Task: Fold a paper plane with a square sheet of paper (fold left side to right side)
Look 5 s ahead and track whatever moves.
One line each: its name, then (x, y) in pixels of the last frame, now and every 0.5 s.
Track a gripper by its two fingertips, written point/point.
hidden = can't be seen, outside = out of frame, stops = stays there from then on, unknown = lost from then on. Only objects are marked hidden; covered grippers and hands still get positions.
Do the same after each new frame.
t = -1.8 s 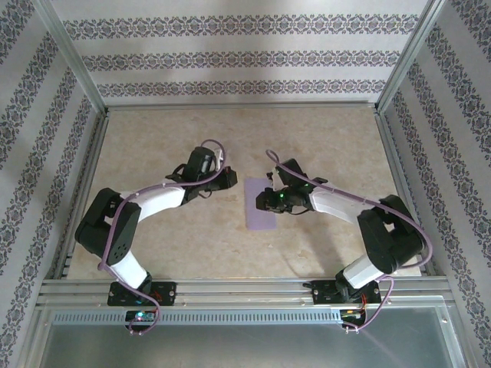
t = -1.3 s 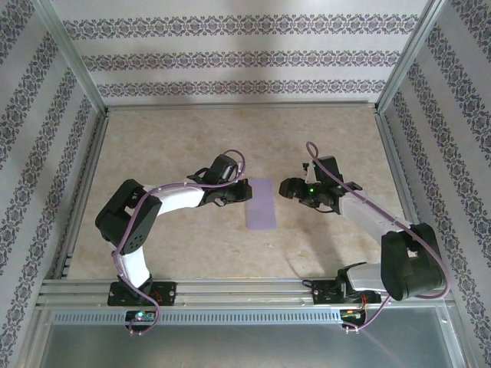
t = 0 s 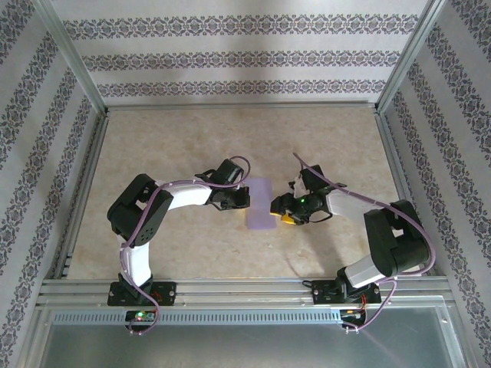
robot's left gripper: (248, 205)/(248, 205) (248, 205)/(248, 205) (248, 205)/(248, 205) (248, 205)/(248, 205) (248, 205)/(248, 205) (248, 205)/(248, 205) (248, 202)/(250, 202) (241, 191)/(252, 193) (260, 215)/(275, 228) (261, 211)/(275, 226) (267, 220)/(267, 220)
robot's right gripper: (271, 213)/(281, 219) (267, 222)/(278, 227) (267, 222)/(278, 228) (262, 214)/(272, 220) (264, 207)/(272, 213) (264, 200)/(270, 204) (267, 204)/(270, 206) (268, 203)/(270, 204) (269, 200)/(270, 201) stops

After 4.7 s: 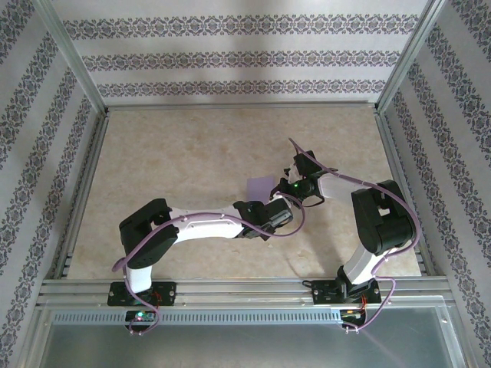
robot's left gripper: (261, 214)/(270, 223) (271, 220)/(271, 220) (267, 219)/(267, 219) (270, 217)/(270, 217) (268, 218)/(268, 219) (262, 216)/(262, 216) (257, 215)/(257, 215) (255, 215)/(255, 215) stops
robot's right gripper: (269, 201)/(271, 202) (274, 190)/(280, 194) (295, 199)/(296, 200) (278, 226)/(279, 226) (279, 230)/(279, 230) (278, 230)/(279, 230) (278, 230)/(278, 230) (278, 230)/(278, 230) (278, 230)/(278, 230) (278, 230)/(278, 230) (276, 223)/(277, 223)

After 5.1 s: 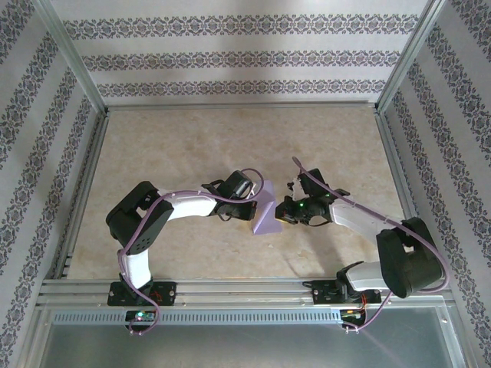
robot's left gripper: (252, 214)/(253, 214) (253, 214)/(253, 214) (253, 213)/(254, 213) (253, 213)/(254, 213) (252, 212)/(255, 213) (247, 203)/(251, 204) (259, 224)/(262, 223) (259, 227)/(262, 227) stops
robot's right gripper: (275, 217)/(275, 218) (262, 210)/(263, 210) stops

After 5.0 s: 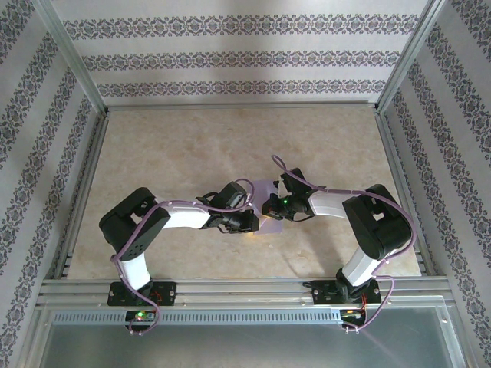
robot's right gripper: (262, 214)/(263, 214) (263, 213)/(263, 213) (264, 216)/(264, 216) (260, 218)/(261, 218) (261, 220)/(261, 220) (265, 213)/(265, 213) (276, 200)/(276, 201) (275, 192)/(276, 192) (266, 212)/(266, 212) stops

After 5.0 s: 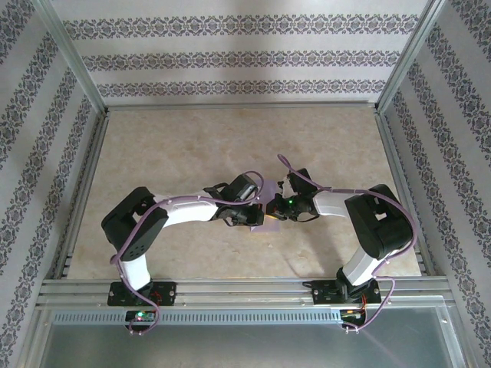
robot's left gripper: (261, 222)/(262, 222) (262, 223)/(262, 223) (262, 224)/(262, 224) (259, 225)/(260, 225) (257, 227)/(257, 227) (252, 231)/(252, 231) (235, 219)/(242, 218) (247, 209)/(255, 207) (256, 208)/(257, 208) (251, 204)/(252, 204) (250, 204)/(250, 204)
robot's right gripper: (266, 214)/(266, 214) (266, 214)/(266, 214) (266, 214)/(266, 214) (265, 214)/(266, 214) (265, 214)/(266, 214) (265, 214)/(266, 214) (267, 205)/(273, 208) (284, 195)/(297, 201) (284, 199)/(295, 205) (267, 206)/(276, 211) (258, 199)/(266, 203)

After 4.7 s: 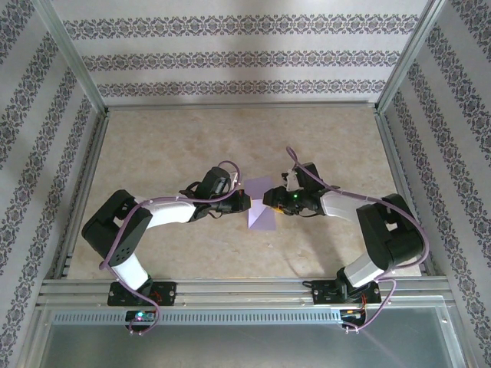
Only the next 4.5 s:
lilac paper sheet: (260, 203) (259, 203) (260, 193) (265, 170) (270, 146) (258, 151) (258, 151) (254, 156) (237, 165) (242, 186)
robot's left gripper: (251, 204)/(251, 204) (249, 205)/(250, 205) (246, 206)/(250, 205) (219, 192)/(237, 188) (231, 166)/(241, 160) (250, 164)/(254, 159) (253, 162)/(254, 161) (250, 164)/(250, 164) (233, 174)/(233, 174) (232, 194)/(232, 194)
robot's right gripper: (263, 202)/(271, 207) (258, 199)/(264, 203) (259, 202)/(261, 203) (269, 180)/(269, 180) (275, 147)/(275, 147) (263, 151)/(263, 151) (263, 152)/(264, 152) (274, 152)/(278, 154) (305, 172)/(318, 176) (317, 179)/(339, 185)

